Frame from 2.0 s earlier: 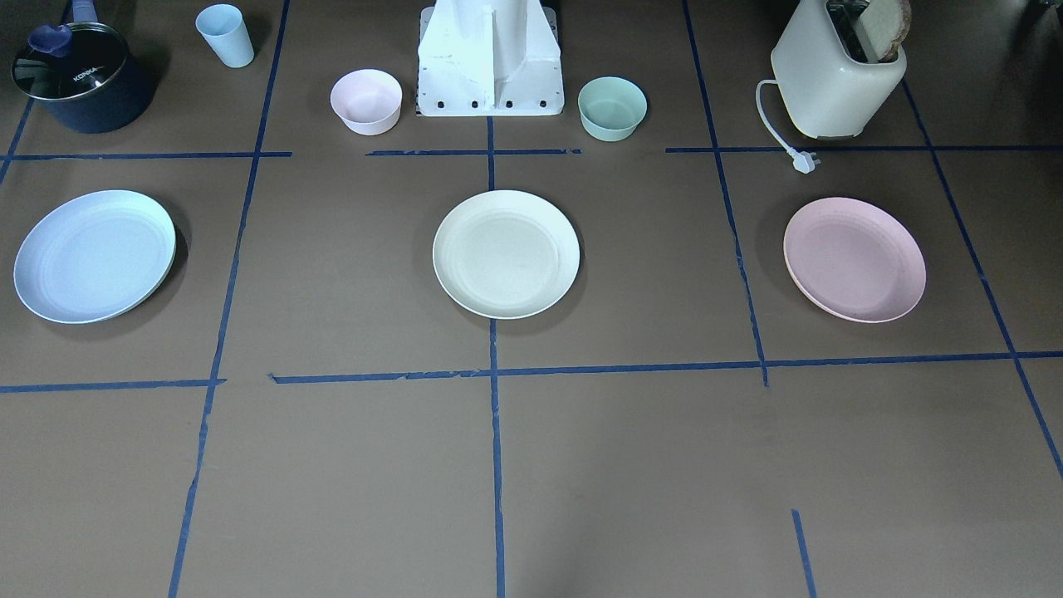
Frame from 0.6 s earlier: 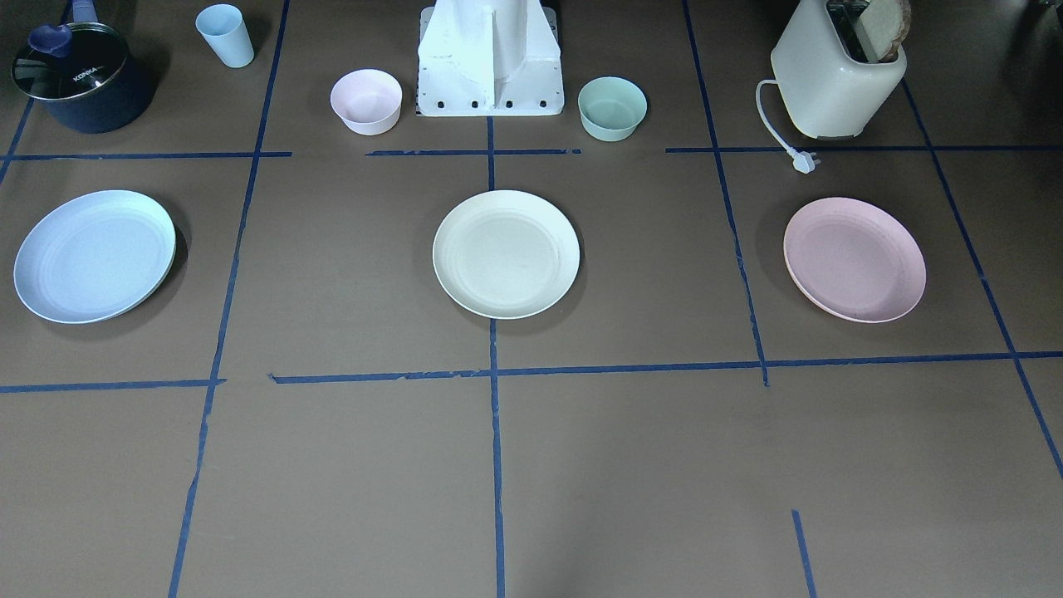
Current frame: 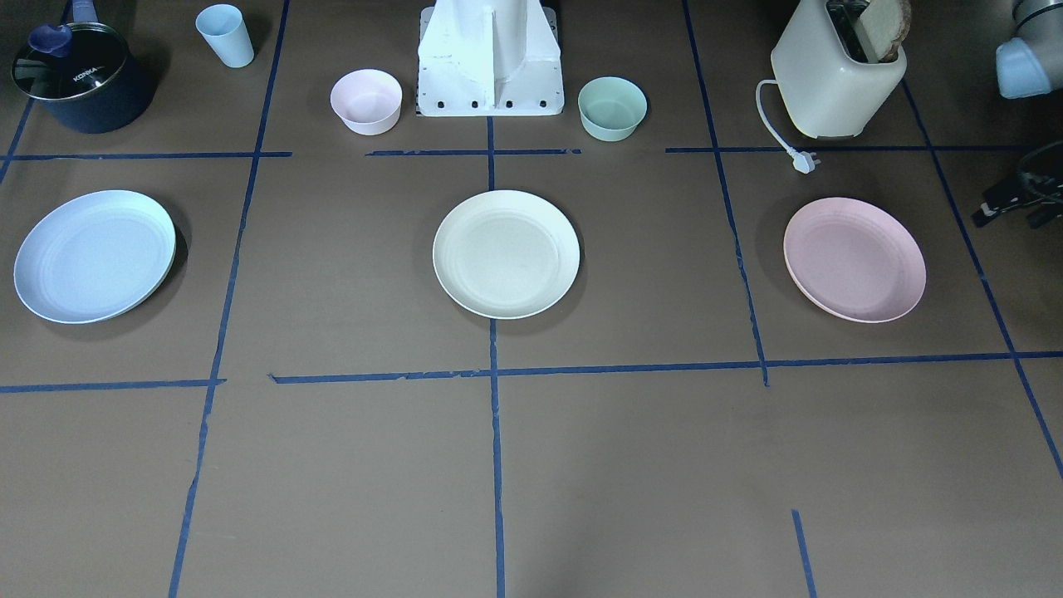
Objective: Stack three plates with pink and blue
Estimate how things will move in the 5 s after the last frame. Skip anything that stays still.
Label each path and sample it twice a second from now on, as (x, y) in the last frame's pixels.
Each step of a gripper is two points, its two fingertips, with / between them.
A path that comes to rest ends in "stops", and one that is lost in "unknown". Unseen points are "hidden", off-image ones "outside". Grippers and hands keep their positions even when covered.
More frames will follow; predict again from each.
pink plate: (854, 259) (854, 259) (851, 257) (846, 253) (833, 249) (803, 242) (771, 236) (676, 242) (582, 248) (508, 252) (505, 252)
robot's left gripper: (1027, 225)/(976, 224) (967, 245)/(920, 247) (939, 248)/(893, 250) (921, 249)/(889, 251) (891, 240)/(888, 240) (907, 221)/(905, 221) (830, 211)/(827, 211) (632, 203)/(629, 204) (578, 208)/(576, 208) (572, 214)/(567, 215) (585, 197)/(548, 207)

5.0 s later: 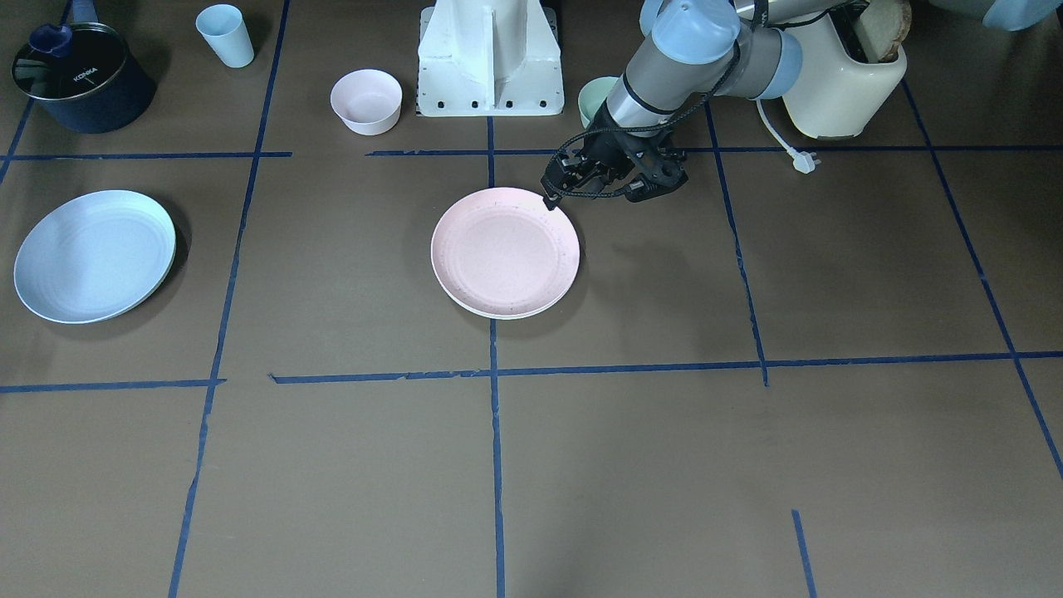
light blue plate: (95, 256) (95, 256) (95, 256) (96, 257) (100, 261) (101, 259) (150, 264) (300, 292) (422, 279) (505, 250) (505, 249)
robot's left gripper: (583, 199)/(550, 208) (607, 194)/(562, 206) (620, 194)/(577, 207) (636, 196)/(593, 208) (659, 202)/(616, 215) (732, 229)/(684, 240) (879, 249)/(820, 261) (965, 240)/(905, 244) (993, 239)/(932, 241) (1026, 237)/(964, 237) (1036, 237)/(973, 238)
robot's right gripper: outside (16, 252)/outside (47, 256)/outside (57, 259)/(15, 263) (38, 264)/(30, 265) (25, 260)/(22, 261) (35, 271)/(33, 271) (183, 302)/(181, 302) (385, 266)/(382, 266) (438, 239)/(434, 239) (449, 225)/(420, 227)

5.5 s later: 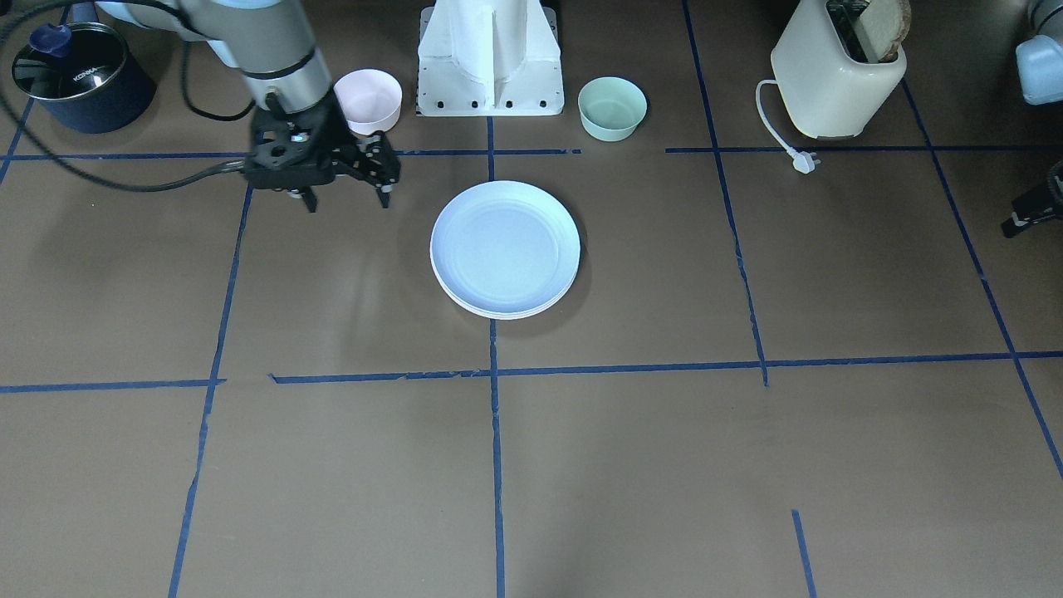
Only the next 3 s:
robot's left gripper: outside/(1007, 233) outside outside stops
robot's right gripper: (383, 204)/(317, 209) (208, 231)/(132, 246) outside outside outside outside outside

